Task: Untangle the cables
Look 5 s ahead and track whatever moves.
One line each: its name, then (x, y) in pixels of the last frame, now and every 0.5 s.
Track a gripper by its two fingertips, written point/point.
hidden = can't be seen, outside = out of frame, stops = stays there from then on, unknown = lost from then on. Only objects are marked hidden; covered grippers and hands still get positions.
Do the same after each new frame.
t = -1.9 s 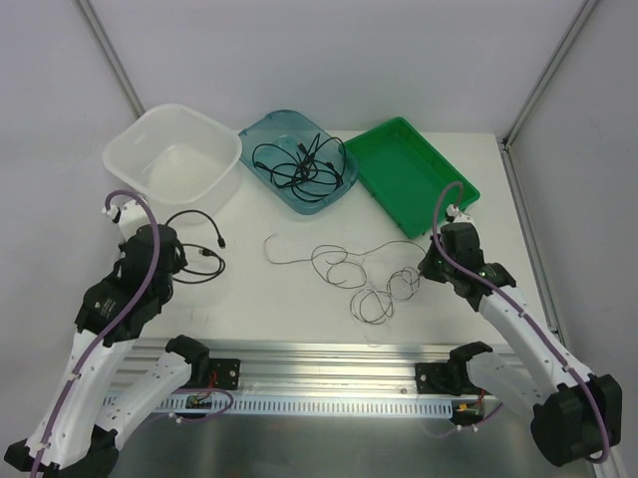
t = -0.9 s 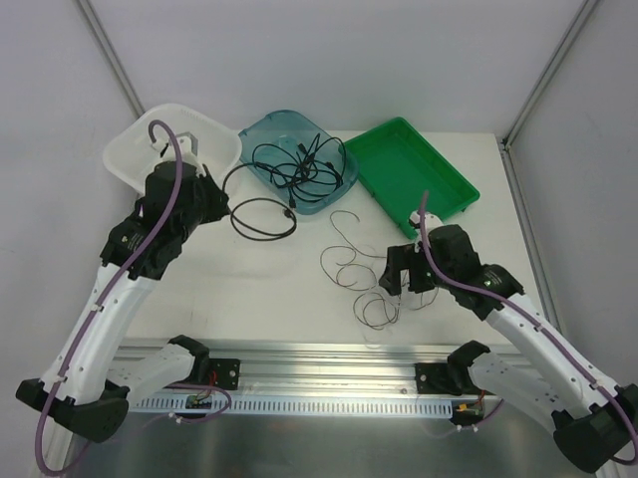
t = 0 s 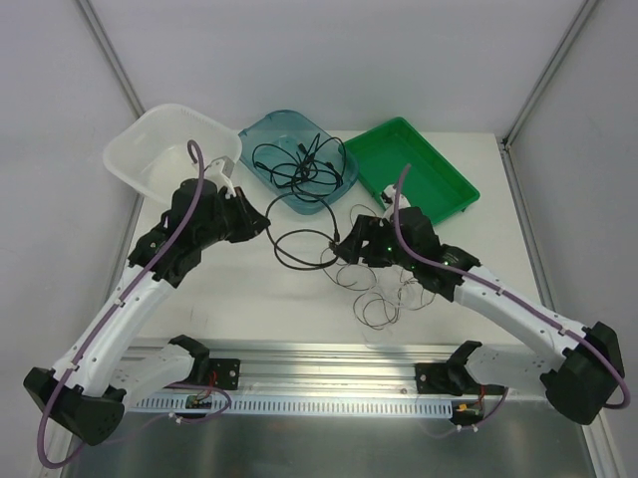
thick black cable: (302, 234) (302, 234) (301, 240) (302, 250) (296, 210) (284, 140) (285, 127) (297, 161) (300, 170) stops
robot's left gripper: (268, 220)/(269, 220) (269, 222)/(270, 222) (259, 224)/(260, 224) (241, 248)/(241, 247) (250, 202)/(250, 202) (247, 123)/(248, 123) (246, 105)/(247, 105) (266, 153)/(267, 153) (254, 147)/(284, 146) (278, 187)/(315, 192) (251, 271)/(284, 269)
robot's right gripper: (336, 250)/(358, 251) (331, 252)/(345, 256) (339, 256)/(339, 256) (360, 242)/(361, 242) (349, 245)/(353, 245) (344, 226)/(374, 223) (387, 260)/(419, 254) (391, 273)/(425, 267) (392, 274)/(426, 269) (393, 289)/(426, 290) (372, 302)/(391, 301)

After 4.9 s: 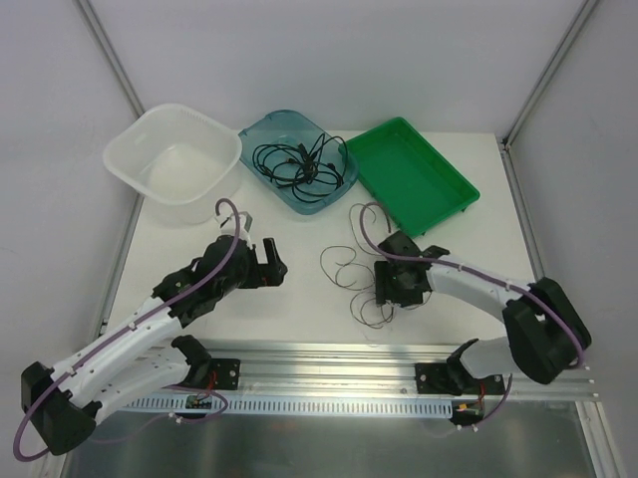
thin dark wire: (376, 242) (362, 240) (357, 237) (357, 237) (363, 239) (376, 242) (384, 235) (419, 222) (410, 241) (400, 209) (420, 172)
thin dark wire: (386, 302) (337, 298) (337, 298) (337, 298) (337, 298) (336, 296) (336, 296) (333, 296) (328, 297) stops
thin dark wire: (347, 268) hidden (316, 256) (316, 256) (317, 256) (321, 256) (323, 256) (304, 256) (290, 261) stops
thin white wire: (381, 297) (342, 290) (340, 283) (340, 283) (340, 283) (348, 275) (349, 273) (342, 276) (334, 279) stops
robot's left gripper: (252, 268)/(286, 267) (245, 277)/(278, 273) (258, 278)/(292, 275) (290, 264)/(320, 263) (294, 271)/(320, 270) (303, 265)/(312, 264) (306, 259)/(306, 259) (279, 261)/(279, 261) (256, 251)/(289, 249) (248, 250)/(280, 246) (224, 248)/(259, 246)
robot's right gripper: (378, 304)/(400, 304) (308, 301)/(326, 295) (338, 255)/(362, 252) (349, 245)/(368, 249) (363, 239)/(363, 239) (380, 217)/(380, 217) (400, 194)/(400, 194) (458, 171)/(458, 171) (400, 199)/(400, 199) (403, 153)/(403, 153) (448, 101)/(448, 101)

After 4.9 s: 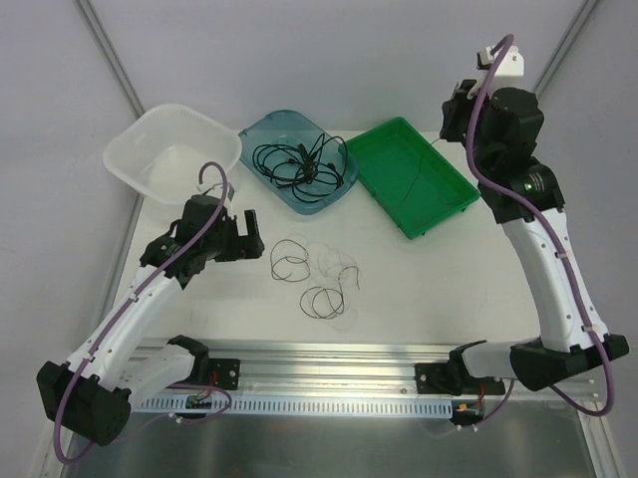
thin dark wire: (421, 171) (419, 177) (413, 188) (410, 194) (407, 191) stops
thin dark wire: (328, 297) (328, 297) (328, 297) (328, 297) (328, 297) (328, 297) (328, 298) (327, 266) (347, 217) (373, 186) (418, 161)
robot's left gripper: (228, 248)/(263, 245) (208, 257)/(245, 256) stops
robot's right gripper: (447, 104)/(447, 104) (431, 120)/(431, 120) (398, 168)/(398, 168) (386, 188)/(398, 188) (373, 185)/(397, 184) (332, 290)/(354, 279) (328, 307)/(338, 303) (331, 278)/(331, 278) (369, 195)/(369, 195) (393, 153)/(393, 153) (428, 139)/(428, 139)

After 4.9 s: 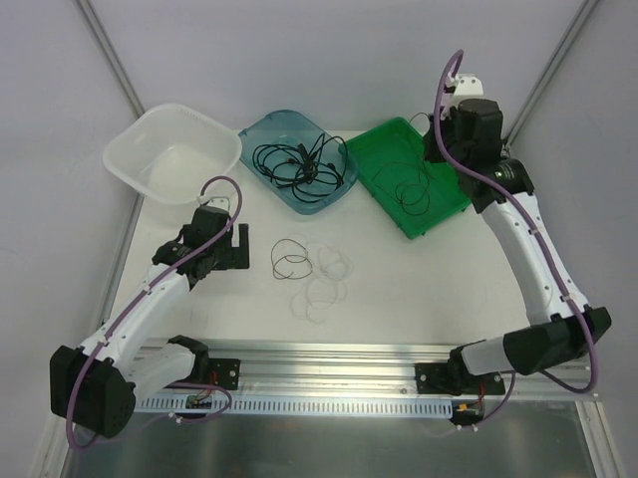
thin dark wire: (419, 159) (411, 171) (404, 182) stops
thin dark wire: (291, 260) (291, 260) (291, 260) (291, 260) (291, 260) (291, 260) (296, 262) (300, 264) stops
thin white wire: (322, 280) (322, 280) (322, 280) (322, 280) (322, 280) (322, 284) (349, 282) (367, 282) stops
robot's left gripper: (207, 258)/(243, 257) (210, 259)/(245, 260) (212, 261)/(247, 261) (212, 261)/(247, 261) (211, 260)/(247, 261) (211, 260)/(247, 261) (212, 260)/(247, 261) (212, 260)/(248, 261) (209, 259)/(245, 259) (191, 261)/(227, 254) (189, 261)/(225, 253)
robot's right gripper: (426, 138)/(426, 138) (417, 160)/(417, 160) (402, 176)/(428, 179) (358, 198)/(390, 196) (321, 275)/(346, 268) (329, 293)/(340, 288) (376, 282)/(377, 282) (347, 269)/(364, 262) (301, 280)/(312, 266) (291, 286)/(299, 272) (294, 283)/(297, 277)

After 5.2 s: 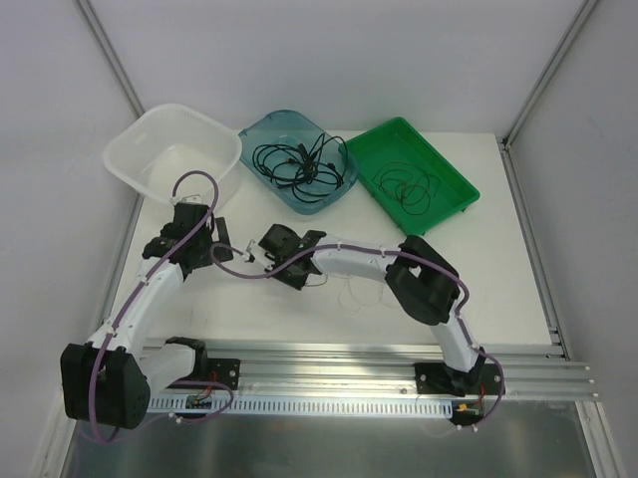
thin dark wire: (303, 268) (305, 260) (313, 236) (319, 206) (345, 262) (347, 247) (348, 244) (382, 225) (448, 191) (441, 184) (416, 188)
thin white wire: (366, 285) (359, 284) (344, 290) (321, 300) (304, 283) (310, 284) (316, 285) (313, 284) (300, 281) stops
robot's left gripper: (189, 261)/(225, 253) (192, 261)/(227, 253) (195, 261)/(230, 254) (199, 261)/(234, 254) (222, 259)/(254, 253) (288, 266)/(316, 273) (319, 275)/(337, 280) (323, 276)/(324, 276) (290, 272)/(291, 272) (272, 267)/(296, 264) (263, 259)/(296, 256)
robot's right gripper: (294, 284)/(295, 284) (300, 262)/(300, 262) (311, 230)/(311, 230) (319, 164)/(319, 164) (340, 260)/(340, 260) (345, 232)/(345, 232) (347, 232)/(347, 232) (371, 204)/(371, 204) (471, 171)/(471, 171) (444, 155)/(444, 155) (416, 169)/(417, 169)

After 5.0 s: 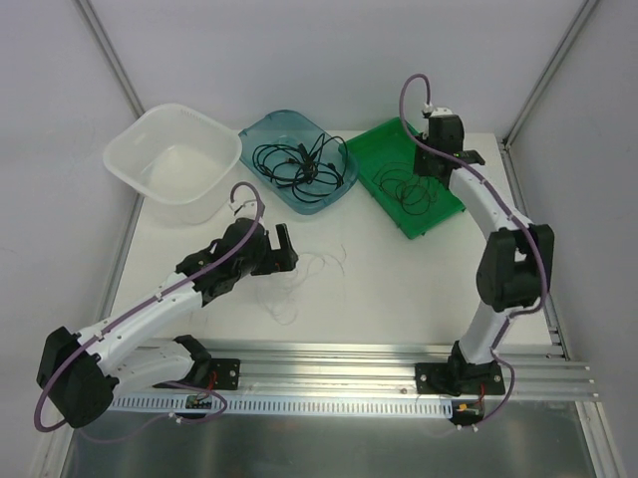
thin white wire: (297, 281) (297, 281) (297, 281) (297, 281) (291, 290) (283, 288) (281, 286) (283, 278) (311, 266) (367, 269) (384, 280)
robot's left gripper: (263, 259)/(296, 256) (263, 265)/(296, 262) (270, 276)/(302, 275) (290, 272)/(292, 272) (289, 262)/(290, 262) (279, 254)/(279, 254) (277, 247)/(278, 247) (276, 242)/(276, 242) (250, 211)/(251, 211) (201, 199)/(202, 198) (169, 174)/(169, 174)
robot's right gripper: (419, 166)/(419, 166) (393, 184)/(420, 186) (365, 242)/(396, 238) (359, 260)/(389, 255) (323, 259)/(351, 251) (310, 273)/(334, 263) (291, 273)/(308, 259) (276, 278)/(282, 274) (325, 267)/(325, 267) (381, 278)/(381, 278) (394, 285)/(394, 285)

